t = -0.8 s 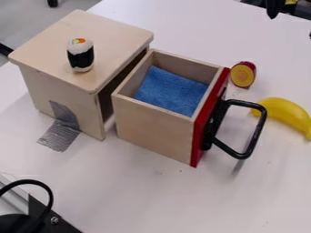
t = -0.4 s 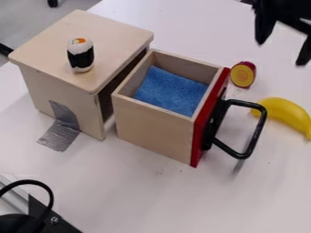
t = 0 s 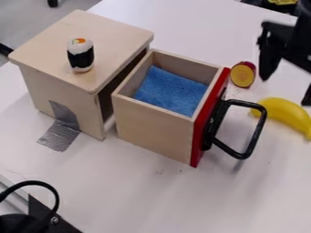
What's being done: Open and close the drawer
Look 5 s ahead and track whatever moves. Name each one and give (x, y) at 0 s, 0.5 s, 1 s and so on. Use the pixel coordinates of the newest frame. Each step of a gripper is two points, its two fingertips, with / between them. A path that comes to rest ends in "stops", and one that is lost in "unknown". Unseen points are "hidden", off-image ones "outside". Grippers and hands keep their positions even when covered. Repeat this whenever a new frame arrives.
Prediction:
wooden drawer with red front: (174, 108) (174, 108) (174, 108) (174, 108) (171, 105) (166, 101) (163, 102) (160, 110) (152, 108) (143, 102) (135, 95)
black robot gripper: (263, 80)/(304, 105) (259, 114)/(298, 139) (243, 125)/(279, 151) (231, 134)/(261, 156) (227, 135)/(248, 150) (223, 134)/(236, 142) (223, 137)/(232, 141) (228, 147)/(239, 151) (212, 135)/(222, 138) (190, 116)/(200, 119) (173, 100)/(182, 103)

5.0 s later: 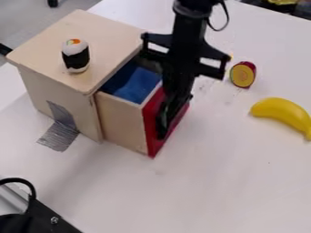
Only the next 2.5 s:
black robot gripper: (173, 100)/(182, 103) (173, 100)/(183, 103) (180, 105)/(191, 109) (191, 121)/(202, 125) (193, 122)/(204, 125) (193, 117)/(205, 120)

